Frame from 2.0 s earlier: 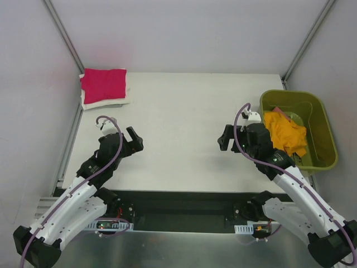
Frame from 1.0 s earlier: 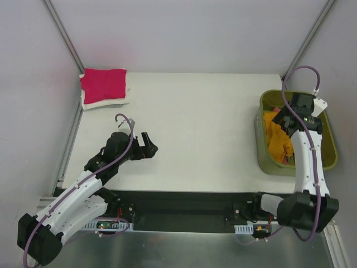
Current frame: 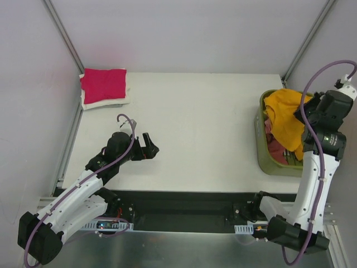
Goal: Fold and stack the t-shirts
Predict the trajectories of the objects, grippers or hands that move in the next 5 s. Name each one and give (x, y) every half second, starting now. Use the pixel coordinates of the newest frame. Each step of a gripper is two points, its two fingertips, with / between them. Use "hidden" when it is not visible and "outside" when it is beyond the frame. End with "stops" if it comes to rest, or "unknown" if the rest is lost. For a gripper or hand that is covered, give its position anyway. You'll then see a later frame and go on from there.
orange t-shirt: (290, 119) (291, 118) (292, 134) (292, 140) (292, 140) (292, 140) (292, 139) (284, 138) (243, 136) (202, 135) (175, 133)
dusty pink t-shirt: (281, 138) (280, 135) (280, 137) (281, 137) (281, 137) (281, 137) (281, 137) (281, 137) (284, 135) (286, 134) (288, 133)
robot's left gripper: (141, 149)/(158, 148) (141, 149)/(158, 148) (141, 149)/(157, 148) (141, 149)/(157, 148) (141, 150)/(158, 149) (141, 151)/(158, 150) (140, 150)/(157, 148) (140, 149)/(157, 148) (140, 149)/(157, 148) (134, 147)/(152, 144) (126, 150)/(144, 144)
robot's right gripper: (301, 107)/(301, 107) (305, 62)/(305, 62) (318, 97)/(320, 98) (298, 104)/(320, 117) (303, 118)/(320, 134) (303, 119)/(313, 132) (303, 126)/(306, 130) (323, 113)/(323, 113) (336, 38)/(336, 38) (203, 70)/(203, 70) (222, 125)/(242, 127)

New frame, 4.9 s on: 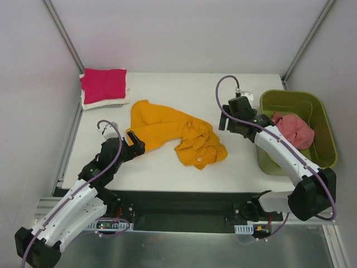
orange t-shirt: (176, 133) (174, 132) (173, 132) (173, 132) (171, 133) (195, 134) (175, 139) (185, 143) (186, 135) stops
robot's left gripper: (126, 149)/(143, 143) (127, 156)/(144, 148) (126, 162)/(137, 154) (139, 152)/(139, 151) (133, 152)/(134, 152) (104, 111)/(104, 111) (59, 109)/(60, 109) (100, 91)/(114, 81) (104, 127)/(121, 114) (121, 186)/(134, 170) (125, 188)/(130, 181)
robot's right gripper: (222, 125)/(241, 127) (189, 144)/(207, 139) (174, 160)/(191, 155) (177, 164)/(191, 160) (187, 161)/(187, 161) (249, 107)/(249, 107) (312, 99)/(312, 100) (241, 92)/(256, 93) (222, 108)/(242, 110) (216, 142)/(233, 145) (215, 144)/(232, 146)

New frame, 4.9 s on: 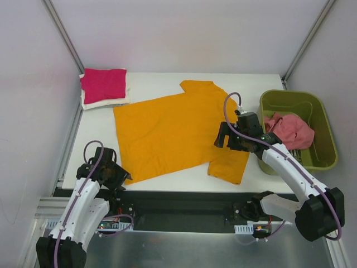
orange t-shirt: (186, 133) (186, 133) (186, 133) (187, 132) (187, 131) (186, 129) (187, 118) (210, 141) (200, 152) (185, 152) (185, 149)
robot's left gripper: (125, 188)/(130, 179) (123, 184)/(125, 182) (127, 174)/(127, 174) (123, 164)/(123, 164) (121, 163)/(122, 163) (120, 159)/(121, 158) (95, 109)/(95, 109) (34, 107)/(34, 107) (98, 91)/(98, 91) (119, 116)/(119, 116) (119, 116)/(119, 115)
robot's right gripper: (215, 143)/(232, 146) (216, 144)/(234, 147) (219, 157)/(237, 159) (228, 178)/(242, 181) (234, 182)/(241, 184) (235, 177)/(235, 177) (271, 105)/(271, 105) outside (268, 71)/(268, 71) (228, 100)/(228, 100) (227, 104)/(227, 104)

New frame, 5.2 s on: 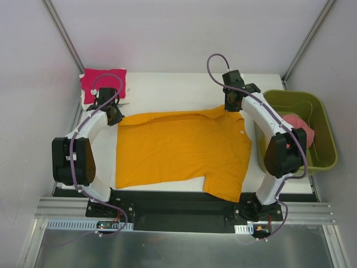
orange t-shirt: (185, 151) (187, 154) (187, 155) (187, 155) (186, 153) (184, 146) (181, 142) stops
robot's left gripper: (118, 121)/(119, 120) (119, 135)/(119, 135) (110, 145)/(123, 137) (116, 135)/(132, 125) (123, 138)/(138, 128) (121, 128)/(135, 117) (117, 124)/(131, 113) (118, 160)/(132, 147) (117, 163)/(131, 149) (117, 164)/(131, 150) (115, 166)/(129, 152)
robot's right gripper: (233, 110)/(233, 110) (238, 133)/(238, 133) (227, 152)/(243, 152) (216, 126)/(235, 128) (215, 120)/(231, 124) (216, 110)/(232, 116) (210, 108)/(227, 110) (197, 146)/(214, 143) (201, 128)/(218, 128) (206, 118)/(223, 117) (206, 130)/(223, 130)

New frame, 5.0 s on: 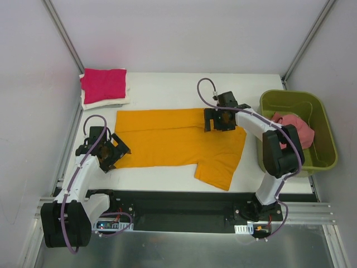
robot's left gripper: (115, 166)/(129, 152) (115, 167)/(129, 153) (115, 167)/(129, 153) (114, 167)/(129, 153) (114, 167)/(129, 153) (114, 167)/(129, 153) (114, 167)/(129, 153) (114, 167)/(129, 153) (114, 167)/(129, 153) (116, 163)/(130, 149) (122, 150)/(136, 136)
robot's right gripper: (205, 131)/(222, 130) (193, 126)/(208, 125) (203, 131)/(203, 131) (204, 135)/(205, 135) (200, 147)/(212, 155) (214, 122)/(232, 127) (223, 130)/(230, 131) (228, 132)/(228, 132) (225, 151)/(238, 156) (215, 136)/(233, 140) (214, 140)/(232, 144)

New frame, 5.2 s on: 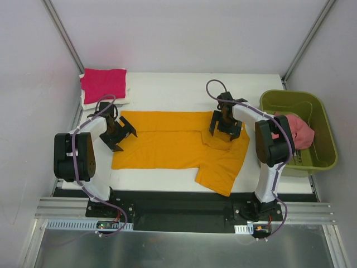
orange t-shirt: (184, 145) (184, 140) (184, 140) (184, 140) (182, 140) (182, 140) (182, 143) (182, 142) (181, 136) (181, 132) (182, 131)
robot's left gripper: (123, 149)/(136, 136) (120, 144)/(134, 131) (109, 175)/(123, 160) (111, 171)/(117, 163) (116, 163)/(116, 162) (116, 162)/(116, 162) (115, 167)/(115, 166) (113, 163)/(113, 163) (114, 149)/(115, 148) (115, 137)/(115, 137) (114, 137)/(121, 129)
robot's right gripper: (214, 135)/(231, 139) (213, 127)/(230, 131) (214, 139)/(233, 140) (217, 146)/(236, 147) (207, 169)/(225, 165) (215, 186)/(225, 184) (218, 192)/(218, 192) (220, 171)/(220, 171) (226, 133)/(226, 133) (226, 114)/(227, 114) (216, 112)/(228, 111)

